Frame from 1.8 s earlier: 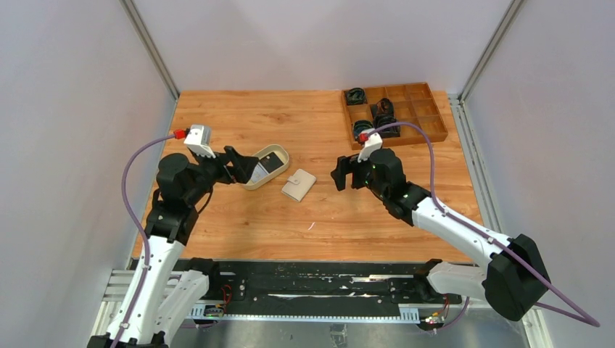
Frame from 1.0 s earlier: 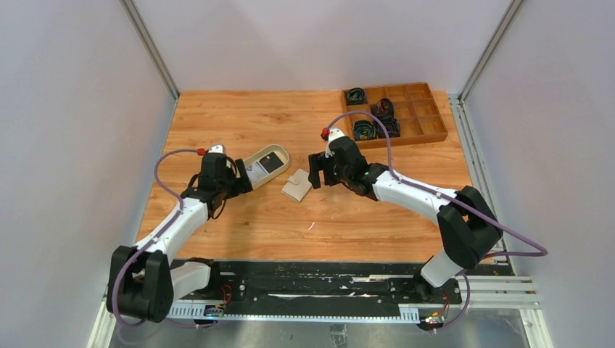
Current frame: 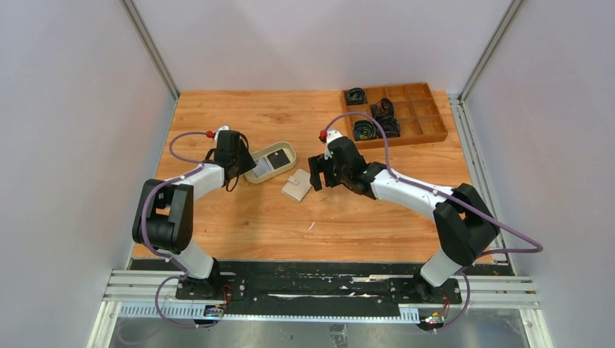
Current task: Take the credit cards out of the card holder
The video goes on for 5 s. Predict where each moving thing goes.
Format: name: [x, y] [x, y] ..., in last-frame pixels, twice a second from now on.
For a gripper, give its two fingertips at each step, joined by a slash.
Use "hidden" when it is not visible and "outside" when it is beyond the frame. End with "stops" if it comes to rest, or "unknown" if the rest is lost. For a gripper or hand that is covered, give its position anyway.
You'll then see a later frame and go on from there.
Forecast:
beige oval tray: [270, 162] [283, 156] [287, 143] stops
robot's left gripper: [242, 168]/[253, 162] [256, 155]/[257, 155] [261, 144]/[262, 144] [251, 115]/[271, 108] [244, 157]/[268, 151] [241, 171]/[265, 165] [261, 196]/[278, 187] [281, 187]/[285, 185] [285, 188]/[290, 185] [282, 191]/[289, 187] [287, 198]/[294, 194]
robot's right gripper: [311, 180]/[331, 172] [317, 167]/[337, 161] [316, 158]/[336, 153] [308, 165]/[326, 158] [305, 176]/[323, 166] [309, 164]/[329, 156] [314, 165]/[331, 158] [314, 169]/[319, 167] [309, 168]/[314, 166] [307, 171]/[312, 169] [307, 174]/[312, 172]

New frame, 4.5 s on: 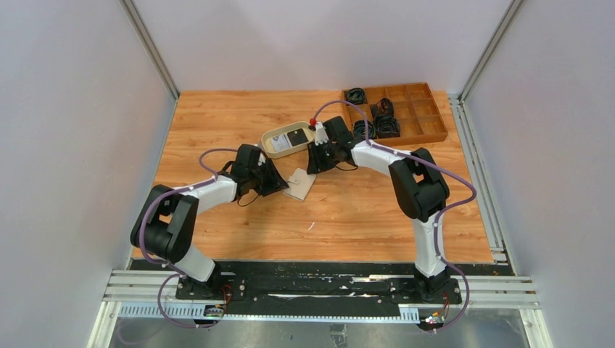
beige card holder: [300, 184] [303, 184] [306, 184] [308, 184] [308, 185] [308, 185] [308, 185] [308, 185] [308, 185] [313, 186] [319, 189]
robot's left gripper: [281, 190]/[289, 186] [287, 198]/[294, 194] [294, 176]/[301, 173] [280, 149]/[299, 146] [299, 156]/[306, 169] [294, 156]/[300, 170] [264, 154]/[283, 163] [253, 145]/[276, 152] [250, 144]/[275, 150] [250, 137]/[276, 143] [249, 144]/[274, 150]
robot's right gripper: [307, 171]/[312, 169] [307, 174]/[312, 172] [319, 193]/[324, 191] [321, 187]/[329, 183] [330, 178]/[340, 175] [323, 161]/[334, 161] [312, 170]/[325, 170] [305, 169]/[318, 170] [307, 173]/[317, 174] [311, 174]/[311, 174] [331, 179]/[331, 179]

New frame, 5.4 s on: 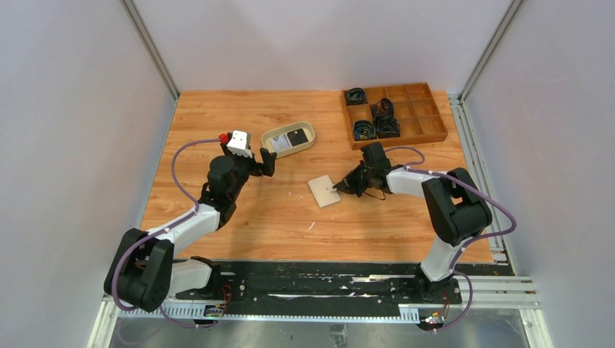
beige card holder: [324, 190] [326, 181] [335, 178] [341, 179] [340, 179] [339, 179] [338, 179] [336, 182] [329, 187] stops
robot's left gripper: [250, 147]/[276, 152] [265, 154]/[288, 161] [284, 162]/[305, 170] [299, 178]/[318, 179] [313, 183]/[326, 179] [314, 187]/[320, 182] [315, 187]/[317, 186] [315, 189]/[315, 189] [306, 198]/[306, 198] stops
robot's right gripper: [335, 186]/[335, 186] [333, 164]/[333, 164] [353, 177]/[353, 177] [367, 187]/[367, 187] [361, 187]/[361, 187] [363, 184]/[363, 184] [363, 184]/[363, 184] [362, 182]/[364, 185] [326, 150]/[349, 150] [306, 178]/[330, 171] [304, 184]/[327, 175]

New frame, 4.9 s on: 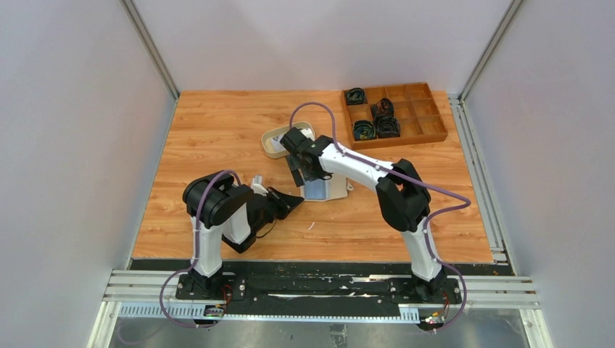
beige card holder: [325, 186] [323, 187] [323, 193] [324, 201] [321, 200] [319, 199] stops
robot's left gripper: [303, 198]/[303, 198] [302, 199]/[302, 199] [298, 200]/[298, 200] [297, 200]/[297, 200] [294, 199]/[294, 199] [293, 197]/[293, 197] [292, 198]/[292, 198] [292, 198]/[292, 198] [289, 198]/[289, 198] [287, 198]/[287, 198] [289, 200]/[292, 196]
robot's right gripper: [304, 181]/[327, 173] [305, 183]/[328, 175] [320, 186]/[343, 177] [345, 172]/[370, 163] [316, 169]/[341, 165] [300, 188]/[323, 181] [303, 196]/[326, 188] [313, 201]/[336, 192] [323, 205]/[347, 200] [328, 209]/[336, 208] [340, 203]/[340, 203]

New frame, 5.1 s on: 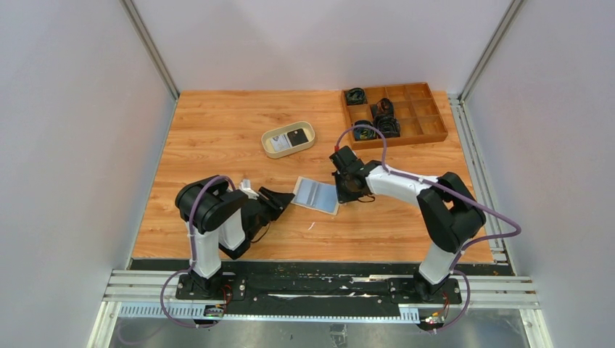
beige card holder: [316, 195] [313, 194] [307, 194] [305, 194] stops
card with dark stripe: [307, 192] [304, 194] [298, 194] stops
robot's left gripper: [289, 200]/[294, 194] [296, 198]/[299, 193] [291, 200]/[294, 195] [284, 199]/[288, 193] [281, 197]/[283, 194] [280, 195]/[280, 195] stops
robot's right gripper: [342, 200]/[342, 200] [335, 194]/[335, 194] [331, 192]/[331, 192] [329, 192]/[329, 192] [328, 194]/[328, 194] [328, 195]/[328, 195] [320, 184]/[333, 180] [284, 173]/[302, 168] [282, 180]/[304, 174] [278, 189]/[301, 181] [283, 190]/[306, 181]

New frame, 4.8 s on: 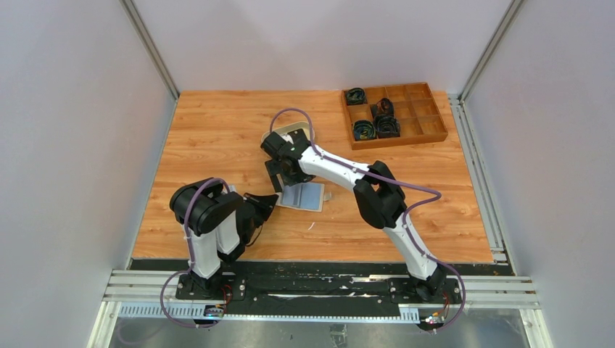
robot's right gripper: [281, 189]/[304, 180] [287, 191]/[310, 182] [276, 172]/[300, 161] [290, 190]/[310, 187] [285, 186]/[302, 189] [284, 186]/[300, 194] [284, 183]/[297, 195] [282, 182]/[295, 193] [275, 184]/[288, 194] [274, 185]/[286, 194] [278, 183]/[290, 192]

